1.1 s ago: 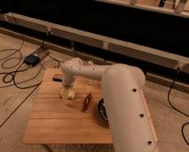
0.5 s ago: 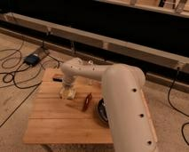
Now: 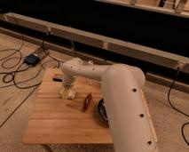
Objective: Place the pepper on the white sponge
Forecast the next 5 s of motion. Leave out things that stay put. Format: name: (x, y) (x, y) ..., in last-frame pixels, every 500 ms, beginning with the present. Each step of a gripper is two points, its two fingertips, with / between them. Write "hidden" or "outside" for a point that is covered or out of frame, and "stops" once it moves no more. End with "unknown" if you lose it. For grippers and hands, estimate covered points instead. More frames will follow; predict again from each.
dark red pepper: (87, 102) (87, 102) (87, 102) (87, 102) (87, 102) (87, 102) (87, 102) (88, 102) (88, 100) (88, 98) (86, 96)
robot's right gripper: (63, 100)/(66, 86) (63, 100)/(66, 86) (63, 100)/(66, 86) (67, 99)/(69, 85) (76, 100)/(74, 86) (84, 103)/(79, 89) (89, 106)/(84, 92) (90, 108)/(84, 94) (87, 108)/(81, 94) (84, 103)/(82, 98) (83, 100)/(83, 99)

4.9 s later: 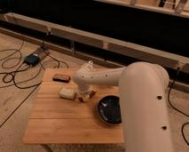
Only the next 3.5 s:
dark red pepper: (87, 96) (81, 94) (74, 91) (70, 90) (68, 90) stops
robot's right gripper: (83, 100)/(83, 99) (80, 96)/(79, 95) (71, 94)/(71, 93) (67, 94)/(66, 93) (65, 97)/(62, 92) (68, 100)/(59, 88) (68, 101)/(59, 88) (68, 98)/(59, 85)

